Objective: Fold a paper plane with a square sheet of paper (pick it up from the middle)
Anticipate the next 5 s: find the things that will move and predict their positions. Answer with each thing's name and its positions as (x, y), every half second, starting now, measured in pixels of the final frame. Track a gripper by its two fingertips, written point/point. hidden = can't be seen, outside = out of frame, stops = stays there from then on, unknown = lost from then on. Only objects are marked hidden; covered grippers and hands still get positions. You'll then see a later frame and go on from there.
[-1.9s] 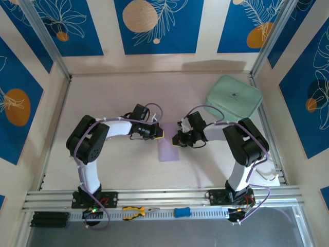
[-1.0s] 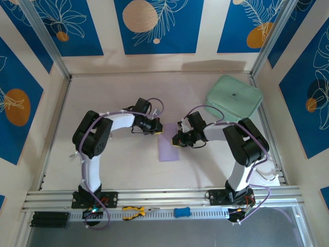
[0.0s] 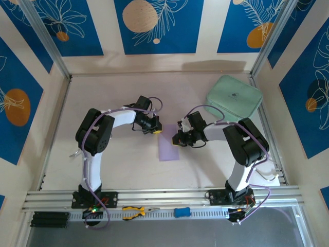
robot's left gripper: (161, 131)/(161, 131) (158, 125)/(158, 125) (156, 125)/(157, 125) (159, 124)/(160, 124) (161, 139)/(161, 138) (160, 138)/(161, 137) (161, 145)/(162, 145) (159, 144)/(160, 144) (162, 149)/(162, 149) (162, 150)/(163, 149) (163, 155)/(164, 155)

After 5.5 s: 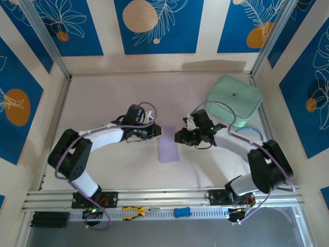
robot's left gripper: (161, 134)/(163, 134) (163, 128)/(165, 128) (162, 132)/(163, 132) (162, 132)/(163, 132) (162, 132)/(163, 132) (162, 132)/(163, 132) (162, 132)/(165, 131) (163, 127)/(168, 127) (166, 149)/(174, 154) (170, 153)/(177, 163) (169, 150)/(177, 161)
robot's right gripper: (175, 140)/(178, 141) (176, 154)/(181, 156) (175, 155)/(180, 158) (177, 155)/(182, 158) (174, 154)/(179, 157) (172, 149)/(177, 152) (173, 146)/(175, 148) (176, 143)/(176, 143) stops

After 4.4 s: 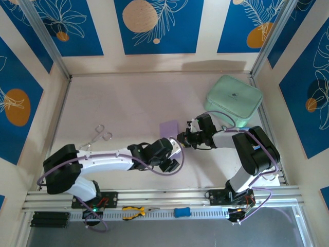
robot's left gripper: (169, 153)/(176, 162) (170, 150)/(177, 162) (170, 150)/(176, 159) (173, 153)/(175, 155) (174, 151)/(175, 152) (173, 150)/(173, 150) stops
robot's right gripper: (175, 141)/(176, 141) (175, 141)/(176, 142) (175, 141)/(176, 142) (175, 141)/(176, 142) (178, 137)/(182, 140) (186, 143)/(188, 145) (178, 152)/(178, 152) stops

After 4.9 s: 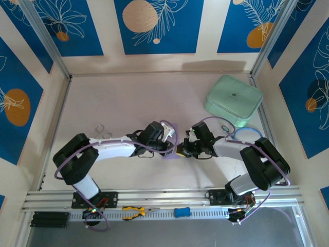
robot's left gripper: (173, 148)/(173, 148) (172, 149)/(173, 149) (173, 149)/(173, 149) (173, 148)/(173, 148) (173, 148)/(173, 148) (171, 147)/(172, 147) (167, 145)/(167, 145) (164, 145)/(165, 145) stops

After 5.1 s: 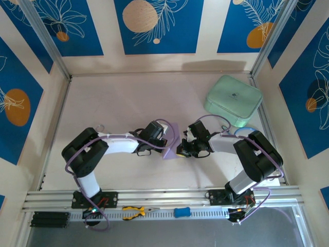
robot's right gripper: (177, 153)/(178, 154) (177, 153)/(178, 154) (177, 151)/(178, 152) (171, 144)/(171, 144) (169, 142)/(170, 142) (173, 145)/(173, 145) (176, 141)/(176, 141) (179, 137)/(179, 137) (181, 137)/(182, 137) (174, 139)/(174, 139) (175, 143)/(176, 143)

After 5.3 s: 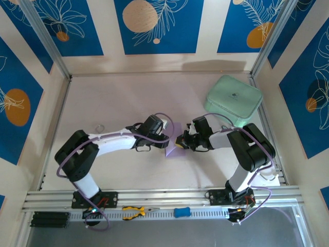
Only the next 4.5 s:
robot's left gripper: (161, 140)/(166, 142) (172, 148)/(173, 148) (174, 153)/(174, 153) (172, 155)/(173, 155) (170, 157)/(170, 157) (165, 161)/(166, 161) (173, 150)/(174, 150) (171, 153)/(171, 153) stops

